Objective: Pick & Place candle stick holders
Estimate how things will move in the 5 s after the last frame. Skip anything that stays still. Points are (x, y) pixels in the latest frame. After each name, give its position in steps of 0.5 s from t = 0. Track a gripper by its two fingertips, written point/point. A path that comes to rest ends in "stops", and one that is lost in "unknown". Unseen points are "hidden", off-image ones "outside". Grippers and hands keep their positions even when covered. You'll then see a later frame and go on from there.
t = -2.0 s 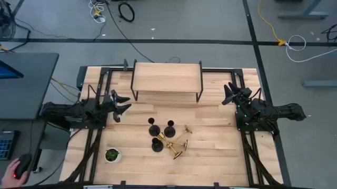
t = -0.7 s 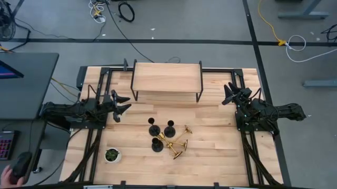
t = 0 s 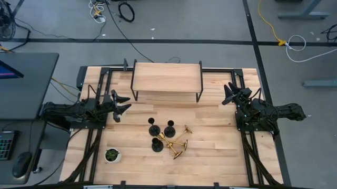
robot's right gripper: (224, 84)/(228, 82) (224, 84)/(229, 82) (225, 83)/(229, 81) (221, 93)/(222, 87) (195, 111)/(196, 104) (185, 128)/(184, 121) (182, 133)/(181, 127) (182, 136)/(181, 130) (179, 145)/(178, 138) (177, 153)/(175, 146) (170, 154)/(170, 147)

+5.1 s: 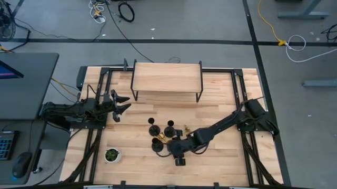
gold candlestick holder: (171, 146) (171, 146) (171, 146) (171, 146) (170, 145) (169, 144) (168, 141) (164, 133) (154, 110) (139, 94) (134, 99)
black candlestick holder: (157, 145) (157, 145) (157, 145) (158, 147) (159, 153) stops
robot's right gripper: (170, 153)/(170, 146) (173, 152)/(174, 146) (174, 150)/(175, 145) (175, 149)/(175, 147) (176, 146)/(176, 146) (173, 144)/(173, 144) (176, 139)/(176, 139) (172, 132)/(172, 132) (163, 107)/(163, 107) (146, 95)/(146, 95) (133, 101)/(133, 101)

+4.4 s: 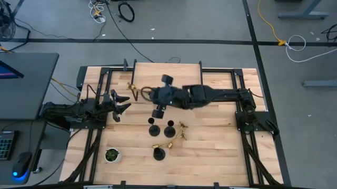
gold candlestick holder: (140, 93) (135, 98) (131, 103) (130, 103) (130, 103) (130, 103) (131, 101) (132, 100) (133, 82) (139, 67) (140, 64)
robot's left gripper: (130, 98)/(131, 104) (127, 98)/(127, 104) (123, 97)/(122, 104) (124, 97)/(123, 104) (133, 100)/(131, 108) (134, 102)/(134, 102) (135, 100)/(135, 100) (136, 97)/(136, 97) (137, 79)/(137, 79) (143, 63)/(143, 63) (145, 59)/(145, 59)
robot's right gripper: (149, 94)/(149, 94) (135, 101)/(135, 101) (132, 105)/(132, 105) (131, 104)/(131, 104) (132, 105)/(132, 105) (132, 105)/(132, 105) (133, 107)/(133, 104) (141, 107)/(141, 100) (157, 118)/(156, 111) (167, 123)/(168, 116) (171, 124)/(173, 116)

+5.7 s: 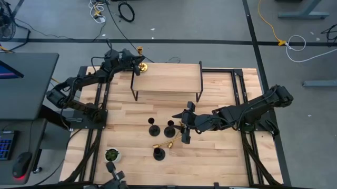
robot's left gripper: (144, 58)/(145, 58) (144, 57)/(145, 58) (144, 57)/(145, 58) (144, 57)/(146, 61) (141, 60)/(143, 65) (137, 63)/(139, 68) (140, 80)/(140, 85) (142, 108)/(140, 114) (145, 119)/(143, 125) (145, 120)/(143, 126) (150, 119)/(149, 125)

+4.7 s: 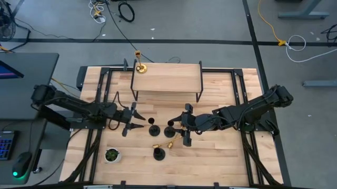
black candlestick holder: (154, 128) (154, 128) (154, 128) (154, 127) (153, 126) (155, 124) (159, 120) (163, 116) (164, 116) (165, 114) (167, 108)
robot's left gripper: (146, 120)/(145, 126) (151, 121)/(149, 127) (154, 122)/(152, 128) (157, 124)/(155, 129) (156, 126)/(156, 127) (154, 121)/(154, 121) (158, 112)/(158, 112) (168, 114)/(168, 114) (169, 114)/(169, 114) (169, 114)/(169, 115) (161, 108)/(160, 112)
robot's right gripper: (170, 129)/(171, 121) (170, 130)/(171, 121) (170, 129)/(171, 121) (170, 129)/(171, 121) (170, 130)/(171, 121) (170, 129)/(171, 121) (168, 127)/(169, 118) (164, 117)/(166, 108) (161, 116)/(163, 109) (162, 113)/(162, 112) (163, 107)/(163, 107)

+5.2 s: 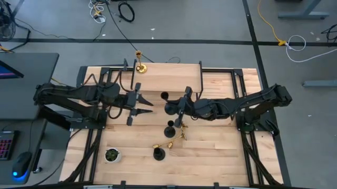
black candlestick holder: (168, 103) (185, 83) (195, 67) (194, 63) stops
robot's left gripper: (154, 106)/(153, 111) (150, 106)/(150, 110) (151, 109)/(151, 113) (151, 110)/(151, 114) (151, 110)/(151, 114) (151, 110)/(151, 114) (151, 110)/(151, 114) (151, 110)/(151, 114) (151, 112)/(151, 116) (151, 114)/(151, 118) (152, 130)/(151, 134)
robot's right gripper: (166, 102)/(166, 102) (184, 81)/(184, 81) (194, 65)/(194, 65) (194, 61)/(194, 61) (194, 58)/(194, 58) (193, 59)/(194, 59) (192, 59)/(194, 58) (191, 61)/(193, 59) (189, 64)/(195, 59) (191, 78)/(196, 71) (187, 106)/(188, 97)

